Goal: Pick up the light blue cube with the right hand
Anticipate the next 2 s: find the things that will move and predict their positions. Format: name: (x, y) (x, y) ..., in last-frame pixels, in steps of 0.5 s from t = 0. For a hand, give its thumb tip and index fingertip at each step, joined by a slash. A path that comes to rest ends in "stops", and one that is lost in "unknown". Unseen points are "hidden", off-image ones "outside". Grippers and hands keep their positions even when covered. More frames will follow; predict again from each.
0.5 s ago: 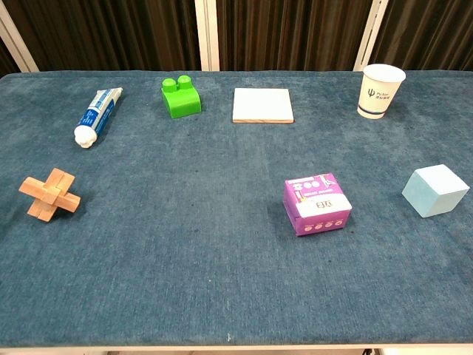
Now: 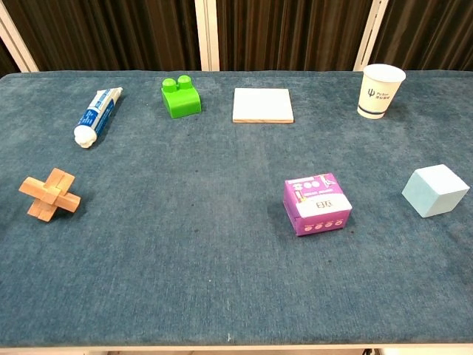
light blue cube: (435, 190) (435, 190) (415, 157) (332, 139) (295, 152)
five-fingered robot hand: outside (449, 217)/(398, 153) (415, 178)/(390, 129) (328, 157)/(313, 118) (294, 165)/(277, 125)

